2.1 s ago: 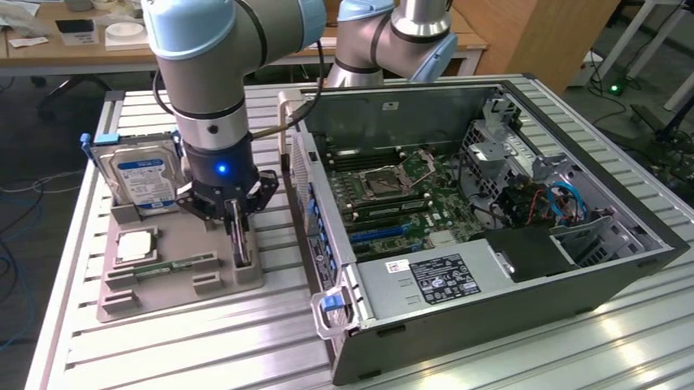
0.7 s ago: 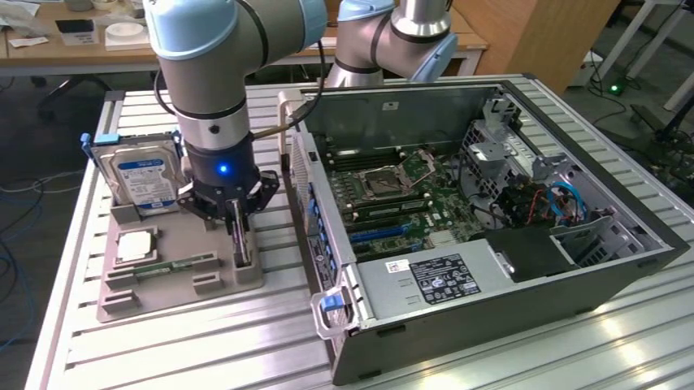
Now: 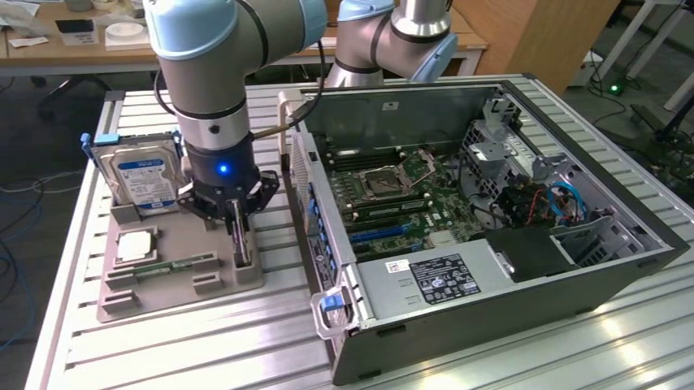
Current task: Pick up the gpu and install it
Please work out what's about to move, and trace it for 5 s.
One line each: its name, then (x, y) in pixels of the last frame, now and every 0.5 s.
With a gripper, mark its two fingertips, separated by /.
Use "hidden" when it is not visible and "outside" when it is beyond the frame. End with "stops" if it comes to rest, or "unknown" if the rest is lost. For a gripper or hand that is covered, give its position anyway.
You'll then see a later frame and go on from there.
graphics card: (237, 222) (237, 221) (237, 219) (236, 215) (235, 211) (235, 209) (234, 206) (234, 205) (233, 202) (233, 200) (232, 197)
gripper: (244, 228)/(232, 230) (244, 228)/(232, 230) (244, 224)/(231, 226) (243, 221)/(230, 223) (242, 217)/(230, 219) (242, 214)/(229, 216) (242, 212)/(229, 214) (241, 211)/(228, 213) (241, 208)/(228, 211) stops

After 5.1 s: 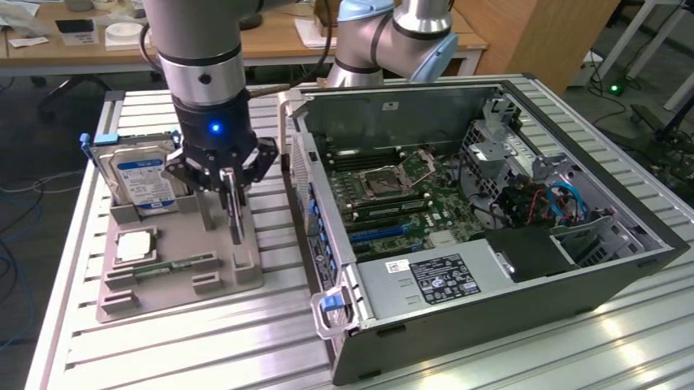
graphics card: (232, 196) (231, 192) (231, 188) (230, 185) (230, 182) (229, 179) (229, 176) (228, 173) (227, 170) (227, 166) (227, 164)
gripper: (240, 202)/(227, 205) (240, 199)/(226, 201) (239, 194)/(225, 197) (238, 191)/(224, 193) (238, 188)/(224, 190) (237, 185)/(223, 187) (237, 182)/(223, 184) (236, 179)/(222, 181) (236, 176)/(221, 178) (235, 172)/(221, 175) (235, 169)/(220, 171)

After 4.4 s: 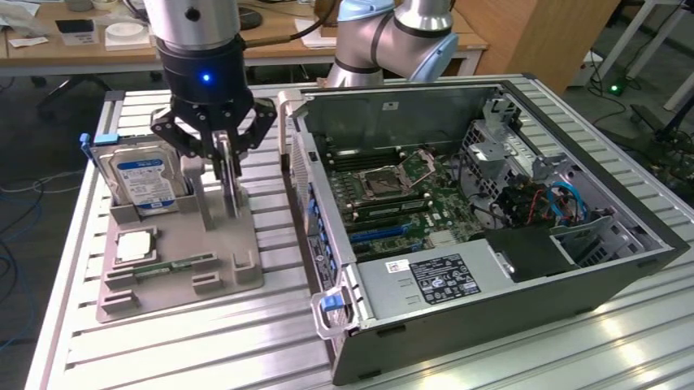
graphics card: (227, 167) (227, 164) (227, 161) (226, 159) (226, 156) (226, 153) (225, 149) (224, 144) (223, 140) (223, 135) (222, 130)
gripper: (235, 173)/(221, 175) (235, 170)/(220, 172) (235, 167)/(220, 170) (234, 164)/(219, 166) (234, 161)/(218, 163) (233, 158)/(218, 160) (232, 154)/(217, 156) (232, 150)/(216, 152) (231, 146)/(215, 148) (231, 142)/(215, 144) (230, 137)/(214, 139)

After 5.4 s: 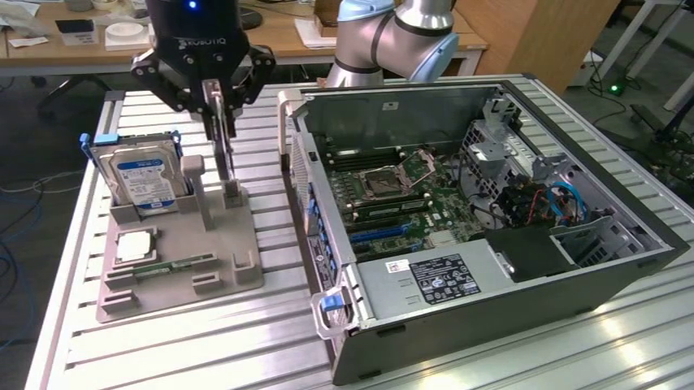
graphics card: (221, 127) (220, 123) (219, 119) (218, 114) (218, 110) (217, 106) (217, 102) (216, 98) (216, 95) (215, 91) (213, 86)
gripper: (229, 134)/(213, 136) (229, 131)/(212, 133) (228, 127)/(212, 129) (228, 123)/(211, 125) (227, 120)/(210, 122) (227, 117)/(210, 118) (226, 113)/(209, 115) (226, 110)/(208, 112) (225, 107)/(208, 108) (225, 103)/(207, 104) (224, 99)/(206, 101)

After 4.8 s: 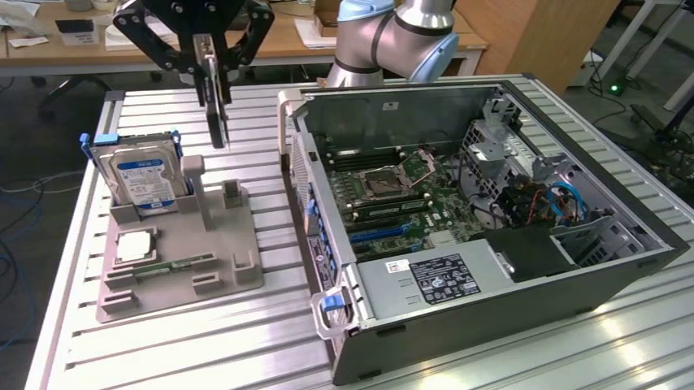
graphics card: (214, 88) (213, 84) (213, 81) (213, 81) (217, 81) (220, 81) (223, 80) (226, 80) (228, 80) stops
gripper: (224, 101)/(206, 102) (224, 97)/(206, 98) (223, 94)/(205, 96) (224, 94)/(206, 96) (227, 94)/(209, 96) (230, 94)/(212, 95) (233, 94)/(215, 95) (235, 94)/(217, 95) (237, 93)/(220, 95) stops

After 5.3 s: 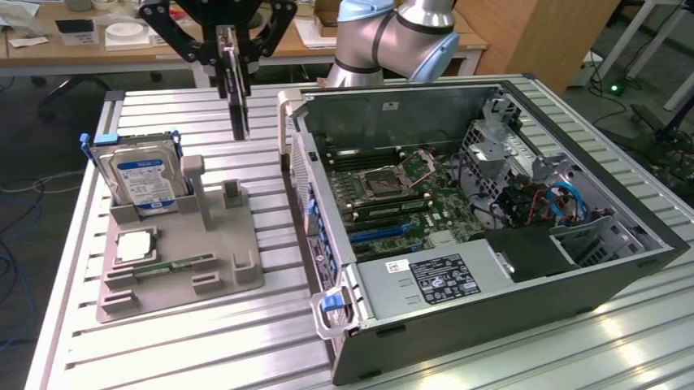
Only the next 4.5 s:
graphics card: (234, 80) (237, 80) (240, 80) (242, 79) (244, 79) (246, 79) (249, 79) (251, 79) stops
gripper: (244, 93)/(226, 95) (246, 93)/(228, 94) (248, 93)/(231, 94) (250, 93)/(233, 94) (252, 93)/(235, 94) (254, 92)/(237, 94) (256, 92)/(239, 94) (258, 92)/(241, 94) stops

